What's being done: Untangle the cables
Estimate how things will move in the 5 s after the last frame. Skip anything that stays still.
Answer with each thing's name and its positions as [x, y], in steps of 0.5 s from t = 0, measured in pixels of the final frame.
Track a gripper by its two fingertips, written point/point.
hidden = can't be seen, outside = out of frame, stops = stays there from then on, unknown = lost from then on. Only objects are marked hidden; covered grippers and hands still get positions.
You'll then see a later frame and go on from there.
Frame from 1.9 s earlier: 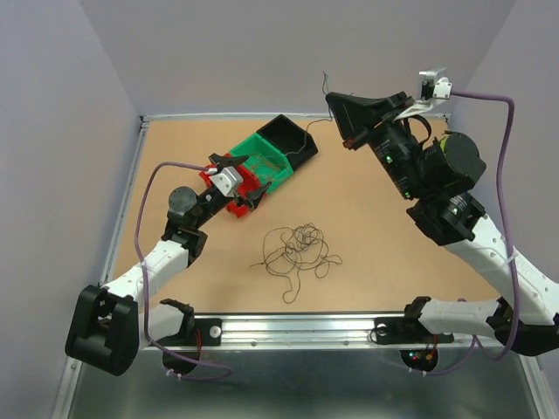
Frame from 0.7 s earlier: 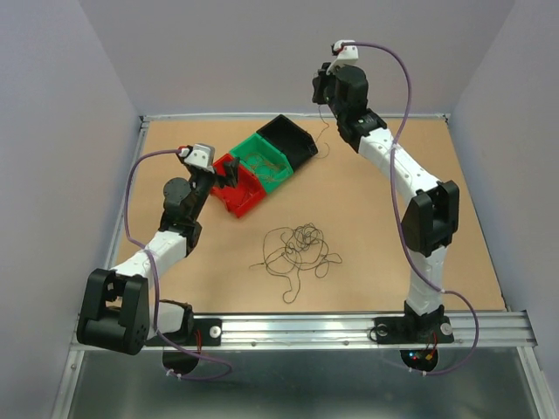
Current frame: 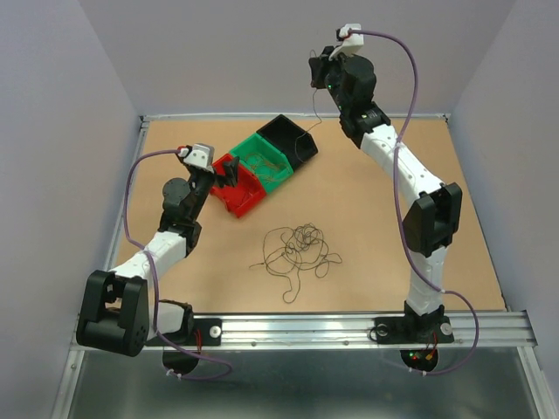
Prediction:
thin grey cable: [310, 113] [306, 87] [307, 103] [292, 134] hidden [294, 155] stops
robot's left gripper: [209, 147]/[237, 156] [209, 147]/[238, 156] [209, 147]/[238, 156] [209, 147]/[238, 156] [210, 146]/[238, 155] [211, 145]/[240, 156] [212, 146]/[240, 156] [224, 149]/[250, 163] [252, 159]/[271, 180] [272, 174]/[284, 199] [272, 174]/[284, 199]
robot's right gripper: [309, 59]/[309, 59] [310, 40]/[310, 40] [304, 47]/[304, 47] [290, 107]/[290, 107] [285, 148]/[285, 148] [290, 153]/[290, 153] [287, 127]/[297, 125] [295, 186]/[313, 182] [312, 226]/[326, 222] [319, 239]/[334, 234] [318, 261]/[330, 254]

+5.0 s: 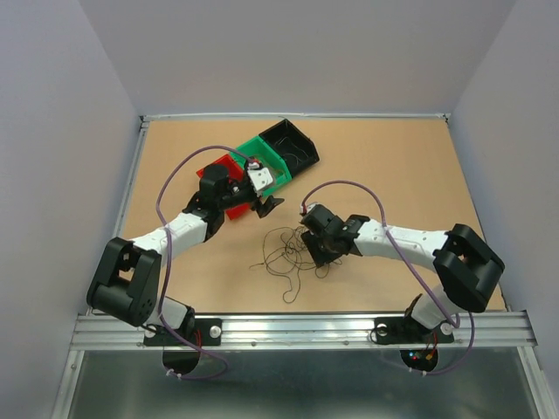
thin grey cable: [318, 257] [314, 251] [304, 177] [325, 111] [297, 116] [284, 134] [285, 142] [289, 146] stops
robot's left gripper: [272, 174]/[284, 199] [273, 175]/[284, 200] [277, 174]/[286, 201] [269, 171]/[281, 198] [239, 153]/[258, 173] [226, 146]/[250, 162] [224, 145]/[248, 161] [224, 146]/[249, 161] [241, 158]/[260, 176] [261, 167]/[276, 190] [269, 174]/[282, 199]
robot's right gripper: [318, 261]/[330, 254] [320, 250]/[320, 250] [300, 178]/[300, 178] [317, 111]/[317, 111] [290, 108]/[290, 108] [283, 134]/[283, 134] [302, 153]/[302, 153] [295, 148]/[306, 145] [295, 180]/[315, 175] [307, 234]/[323, 227] [305, 239]/[314, 236]

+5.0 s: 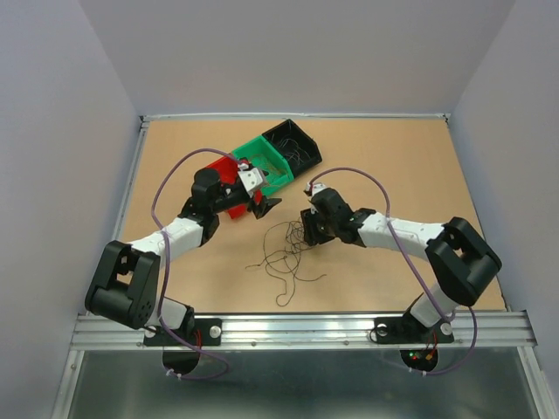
thin grey cable: [300, 235] [324, 207] [339, 195] [327, 211] [317, 215] [310, 218] [343, 201] [377, 192] [347, 182] [307, 158] [289, 145]
thin dark cable: [286, 242] [317, 221] [343, 221] [336, 235] [328, 237] [321, 238] [306, 223] [286, 207] [273, 200] [273, 204] [273, 207]
robot's left gripper: [269, 174]/[282, 199] [268, 172]/[281, 197] [275, 179]/[285, 207] [279, 181]/[289, 211] [283, 187]/[295, 218] [297, 206]/[297, 208] [292, 203]/[292, 203] [249, 160]/[249, 160] [253, 162]/[253, 162] [253, 166]/[253, 166] [254, 167]/[254, 167]
robot's right gripper: [305, 239]/[315, 235] [311, 226]/[311, 226] [337, 203]/[337, 203] [328, 211]/[328, 211] [315, 220]/[315, 220] [310, 222]/[310, 222] [339, 202]/[340, 202] [401, 197]/[401, 197] [353, 186]/[353, 186] [290, 139]/[290, 139] [301, 151]/[301, 151]

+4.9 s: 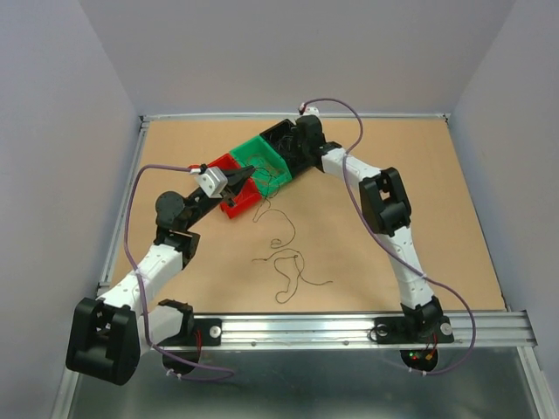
thin dark cable: [273, 207] [273, 207] [273, 207] [273, 208] [274, 201] [276, 200] [283, 214] [283, 219] [281, 221] [276, 228] [274, 224]
robot's left gripper: [254, 167]/[254, 167] [254, 168]/[254, 168] [254, 168]/[254, 168] [255, 172]/[255, 172] [251, 166]/[251, 166] [265, 171]/[265, 171] [288, 190]/[288, 190] [291, 196]/[291, 196] [292, 200]/[292, 200] [293, 205]/[293, 205] [288, 195]/[287, 207]
robot's right gripper: [295, 149]/[295, 149] [298, 155]/[313, 153] [282, 192]/[303, 183] [276, 224]/[294, 213] [280, 220]/[280, 220] [282, 200]/[282, 200] [286, 202]/[287, 202] [286, 201]/[289, 198] [284, 204]/[288, 200] [283, 208]/[286, 204] [286, 205]/[286, 205]

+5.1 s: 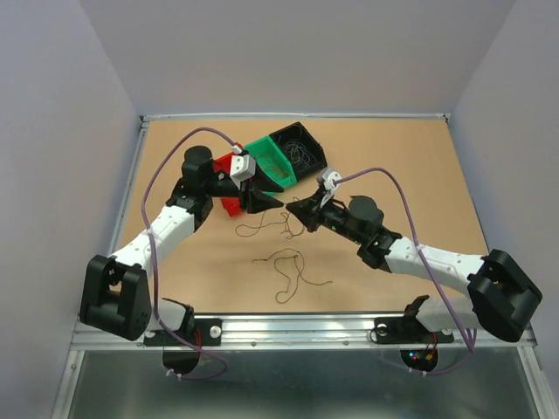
thin dark cable: [273, 223] [260, 208] [242, 191] [234, 189] stops
thin dark cable: [290, 273] [290, 273] [290, 273] [290, 273] [290, 273] [290, 273] [290, 273] [285, 278] [274, 281] [256, 235] [234, 179]
robot's left gripper: [283, 189]/[283, 203] [223, 144]/[236, 154] [191, 136]/[209, 138] [190, 134]/[208, 136] [185, 133]/[204, 134] [189, 139]/[211, 140] [192, 138]/[220, 142] [192, 137]/[220, 142] [193, 137]/[221, 142] [190, 137]/[219, 141] [170, 138]/[198, 136]
robot's right gripper: [287, 204]/[287, 204] [273, 191]/[273, 191] [241, 160]/[241, 160] [237, 190]/[237, 190] [237, 187]/[246, 181] [246, 198]/[269, 186] [288, 261]/[310, 245] [273, 283]/[292, 262] [270, 268]/[270, 268] [280, 232]/[280, 232] [227, 154]/[227, 154]

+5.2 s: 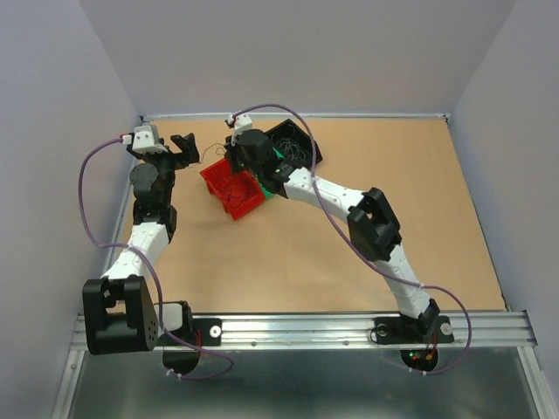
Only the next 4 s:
red bin: [232, 186] [238, 187] [253, 203] stops
green bin: [264, 166] [268, 164] [278, 175] stops
thin dark cable: [233, 189] [238, 190] [253, 205] stops
thin dark cable: [224, 159] [227, 176] [239, 188] [243, 176] [238, 197] [248, 205] stops
robot's left gripper: [162, 138]/[190, 133] [159, 137]/[188, 132] [167, 141]/[195, 137] [169, 141]/[197, 138] [170, 141]/[198, 138] [171, 141]/[200, 138] [176, 142]/[205, 140] [174, 148]/[205, 149] [175, 192]/[207, 198]
robot's right gripper: [226, 155]/[226, 155] [238, 179]/[238, 179] [260, 200]/[260, 200] [251, 169]/[251, 169] [252, 210]/[252, 210] [249, 206]/[258, 200] [257, 199]/[281, 186] [306, 221]/[333, 210] [330, 213]/[358, 208]

